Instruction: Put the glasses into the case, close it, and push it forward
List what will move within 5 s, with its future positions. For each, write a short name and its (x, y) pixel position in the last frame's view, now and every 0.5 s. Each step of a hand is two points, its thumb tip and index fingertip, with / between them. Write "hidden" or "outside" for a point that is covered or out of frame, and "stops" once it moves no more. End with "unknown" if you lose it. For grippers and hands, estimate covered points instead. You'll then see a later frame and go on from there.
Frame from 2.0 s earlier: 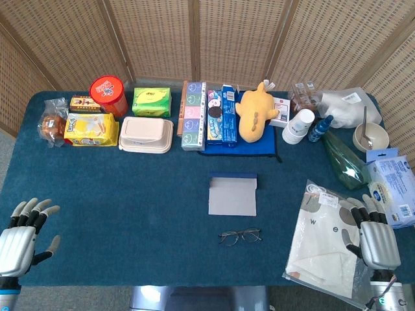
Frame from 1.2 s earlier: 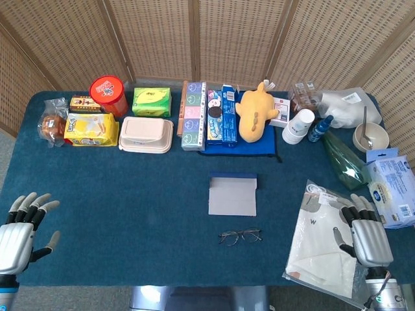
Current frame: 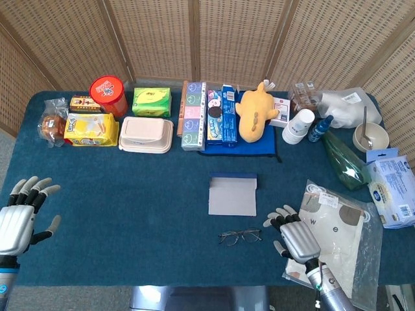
thin-framed glasses: (240, 236) (240, 236) (240, 236) (240, 237) (238, 238) (237, 242) (236, 239) (229, 231) (227, 224) stops
left robot hand: (58, 217)/(60, 187) (57, 214)/(58, 184) (55, 212)/(56, 182) (52, 211)/(51, 181) (46, 210)/(44, 180) (40, 210)/(37, 180) (38, 209)/(35, 179) (37, 209)/(33, 179) (37, 208)/(33, 178) (36, 209)/(31, 178) (33, 210)/(28, 180)
right robot hand: (275, 242)/(264, 225) (261, 243)/(249, 226) (253, 243)/(240, 225) (250, 242)/(238, 229) (245, 243)/(235, 232) (240, 244)/(234, 237) (238, 238)/(235, 235) (232, 229)/(229, 225) (231, 214)/(229, 208) (229, 209)/(223, 196) (225, 230)/(212, 216)

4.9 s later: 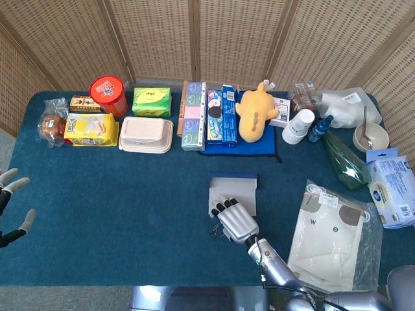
thin-framed glasses: (227, 224) (227, 224) (226, 221) (225, 220) (222, 213) (223, 202) (225, 198) (225, 197) (227, 194) (232, 191) (233, 187)
left robot hand: (33, 210)/(29, 179) (32, 211)/(27, 180) (30, 211)/(25, 180) (28, 211)/(23, 180) (29, 211)/(23, 180) (28, 211)/(22, 181) (28, 212)/(22, 181) (26, 214)/(20, 183) (26, 217)/(19, 185) stops
right robot hand: (224, 230)/(212, 216) (226, 230)/(215, 218) (226, 223)/(218, 215) (224, 223)/(217, 214) (223, 214)/(214, 203) (228, 200)/(219, 184) (229, 196)/(214, 171) (225, 196)/(207, 168) (227, 194)/(209, 165) (235, 190)/(217, 157) (238, 184)/(221, 150)

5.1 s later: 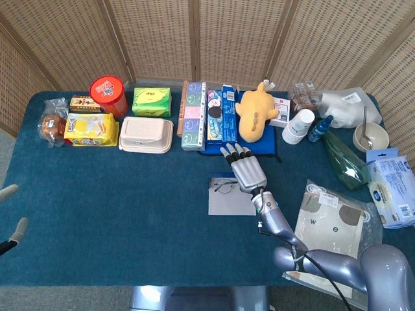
thin-framed glasses: (233, 186) (233, 185) (233, 182) (232, 181) (231, 178) (234, 176) (235, 175) (235, 175) (237, 177) (244, 188) (248, 208)
blue folding glasses case: (232, 194) (232, 194) (233, 190) (233, 189) (234, 189) (236, 187) (237, 187) (237, 187) (238, 189) (243, 201) (247, 220)
left robot hand: (25, 218)/(18, 187) (23, 220)/(15, 188) (19, 221)/(10, 189) (21, 220)/(13, 189) (20, 221)/(11, 189) (21, 221)/(12, 189) (26, 222)/(18, 190) (29, 222)/(22, 189) (33, 221)/(26, 188) (39, 221)/(32, 188) (41, 223)/(34, 190)
right robot hand: (238, 183)/(221, 149) (236, 187)/(219, 157) (237, 182)/(221, 152) (233, 178)/(217, 148) (232, 175)/(217, 144) (237, 173)/(221, 142) (236, 180)/(218, 144) (229, 189)/(215, 152) (230, 193)/(222, 161) (238, 204)/(231, 174) (245, 225)/(235, 193)

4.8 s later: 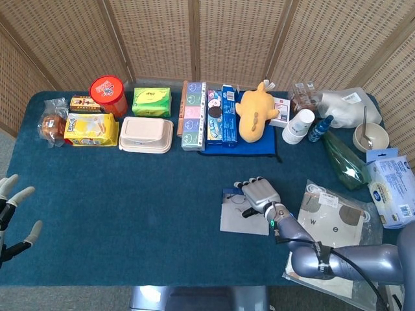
thin-framed glasses: (248, 200) (250, 222) (251, 230) (251, 239) (249, 249) (246, 256) stops
blue folding glasses case: (246, 212) (248, 233) (250, 243) (250, 252) (248, 262) (246, 269) stops
left robot hand: (40, 222)/(34, 189) (41, 224)/(35, 191) (44, 225)/(38, 191) (47, 225)/(41, 191) (47, 225)/(42, 191) (45, 226)/(40, 192) (44, 224)/(38, 190) (39, 223)/(31, 189) (32, 227)/(24, 192) (29, 234)/(20, 199) (20, 242)/(10, 208)
right robot hand: (243, 216)/(235, 185) (249, 238)/(236, 205) (254, 247)/(241, 214) (257, 257)/(244, 223) (256, 267)/(241, 233) (252, 271)/(234, 234) (255, 271)/(232, 227) (269, 277)/(244, 232) (280, 285)/(260, 245) (283, 296)/(267, 255) (279, 302)/(264, 261)

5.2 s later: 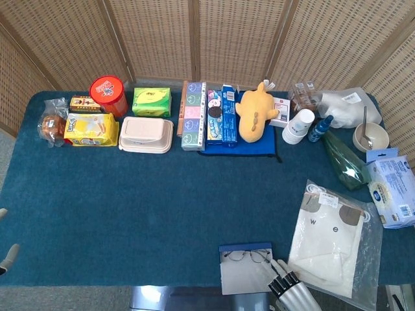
thin-framed glasses: (246, 256) (246, 256) (246, 256) (246, 255) (245, 253) (245, 253) (243, 252) (239, 250) (235, 249) hidden hidden
blue folding glasses case: (246, 269) (246, 269) (246, 269) (246, 268) (245, 265) (245, 262) (244, 262) (239, 259) (235, 253) (233, 250) (232, 247)
left robot hand: (17, 245)/(6, 211) (8, 250)/(0, 215) (6, 252)/(0, 217) (5, 253)/(0, 218) (2, 254)/(0, 219) (0, 253)/(0, 219) (2, 251)/(0, 217) (3, 251)/(0, 216) stops
right robot hand: (277, 303)/(263, 262) (267, 299)/(252, 262) (262, 296)/(246, 259) (262, 296)/(243, 256) (256, 291)/(242, 256) (250, 284)/(241, 260) (250, 283)/(238, 255) (246, 278)/(233, 250) (239, 267)/(225, 240) (234, 258)/(219, 237) (230, 251)/(215, 234)

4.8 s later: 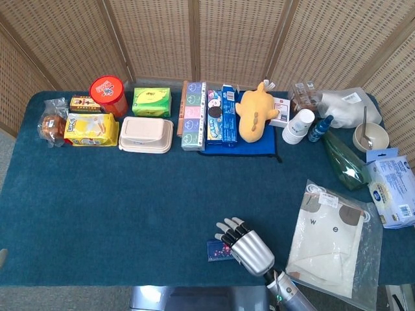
blue folding glasses case: (233, 248) (230, 244) (230, 244) (230, 244) (229, 242) (229, 242) (224, 236) (229, 212) (235, 195) (242, 190) (242, 190)
left robot hand: (5, 250)/(0, 215) (4, 249)/(0, 214) (9, 247)/(0, 213) (11, 246)/(0, 213) (15, 244)/(4, 211) (14, 245)/(1, 211) (10, 245)/(0, 211) (15, 241)/(4, 207) (22, 235)/(11, 201) (29, 229)/(19, 194) (24, 231)/(15, 196)
right robot hand: (231, 253)/(216, 236) (228, 247)/(212, 229) (230, 251)/(207, 225) (231, 251)/(212, 231) (229, 251)/(208, 231) (230, 250)/(210, 229) (231, 247)/(213, 225) (234, 222)/(220, 200) (239, 204)/(226, 178) (254, 197)/(239, 164) (300, 200)/(291, 165)

